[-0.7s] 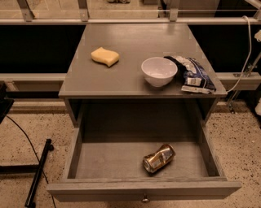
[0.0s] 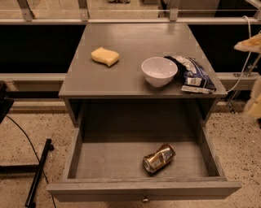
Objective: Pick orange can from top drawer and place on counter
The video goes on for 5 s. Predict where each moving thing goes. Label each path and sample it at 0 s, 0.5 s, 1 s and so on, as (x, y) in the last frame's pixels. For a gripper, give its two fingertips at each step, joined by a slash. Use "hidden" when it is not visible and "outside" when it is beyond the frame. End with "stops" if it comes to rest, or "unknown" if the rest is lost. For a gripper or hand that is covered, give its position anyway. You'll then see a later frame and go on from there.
robot gripper with yellow fingers: (234, 48)/(246, 119) (211, 61)/(231, 125) (188, 74)/(216, 130) (165, 92)/(202, 142) (162, 101)/(202, 147) (159, 114)/(198, 158) (153, 127)/(190, 169) (148, 132)/(184, 172) (147, 138)/(178, 172) (149, 147)/(170, 170) (152, 147)/(166, 163)

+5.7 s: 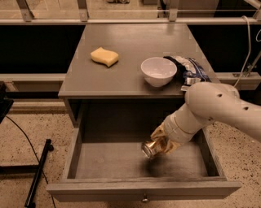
orange can: (158, 145) (151, 135) (145, 124) (136, 113) (122, 102) (114, 89) (111, 80) (111, 74) stops
robot gripper with yellow fingers: (151, 138)/(165, 153) (145, 127)/(159, 142) (138, 116)/(153, 132) (128, 104)/(144, 120) (114, 94)/(131, 108) (106, 81)/(123, 95) (103, 73)/(121, 86) (104, 67)/(121, 80) (105, 67)/(122, 80) (104, 64)/(125, 79) (101, 51)/(133, 75)

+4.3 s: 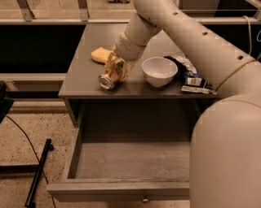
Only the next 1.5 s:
robot gripper with yellow fingers: (105, 68)/(122, 81) (102, 55)/(130, 77) (99, 43)/(138, 73) (97, 35)/(144, 70)

